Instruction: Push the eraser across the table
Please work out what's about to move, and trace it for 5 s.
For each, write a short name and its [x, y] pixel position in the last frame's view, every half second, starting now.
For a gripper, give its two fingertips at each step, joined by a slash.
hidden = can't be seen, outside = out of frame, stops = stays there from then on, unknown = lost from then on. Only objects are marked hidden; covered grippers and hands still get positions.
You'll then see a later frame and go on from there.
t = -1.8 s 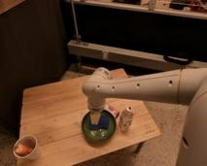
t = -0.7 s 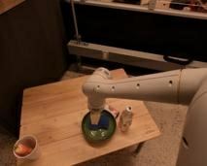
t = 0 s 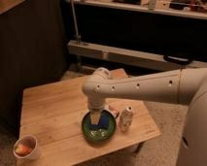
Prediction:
robot's right gripper: [92, 122]/[93, 105] [93, 122]/[93, 104] [104, 107]/[107, 90] [128, 91]/[129, 86] [128, 93]/[128, 92] [124, 103]/[124, 102] [120, 107]/[120, 106] [120, 108]/[120, 106] [119, 107]/[119, 106] [116, 109]/[116, 108] [117, 110]/[117, 109]

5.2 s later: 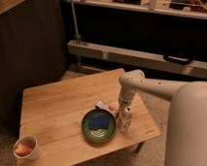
whiteboard eraser: [107, 109] [107, 109] [107, 109] [104, 107] [103, 107] [103, 107] [103, 107] [103, 107] [103, 107] [98, 105] [95, 102]
robot's right gripper: [119, 111]/[119, 110] [120, 113]/[120, 112] [119, 115]/[119, 114] [114, 112]/[114, 111] [108, 108]/[108, 107] [116, 105]/[116, 104] [117, 108]/[118, 107] [115, 111]/[115, 110] [115, 112]/[115, 111] [110, 109]/[110, 108] [102, 106]/[102, 105]

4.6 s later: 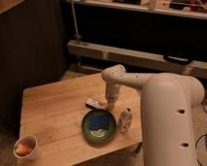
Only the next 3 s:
whiteboard eraser: [97, 105] [94, 102] [92, 99] [89, 96] [86, 94] [83, 91] [81, 90]
robot's right gripper: [108, 108]/[108, 107] [101, 106]/[101, 105] [99, 104]/[99, 103] [96, 101]/[96, 100] [92, 98]/[92, 97] [88, 96]/[88, 95] [86, 94]/[86, 93]

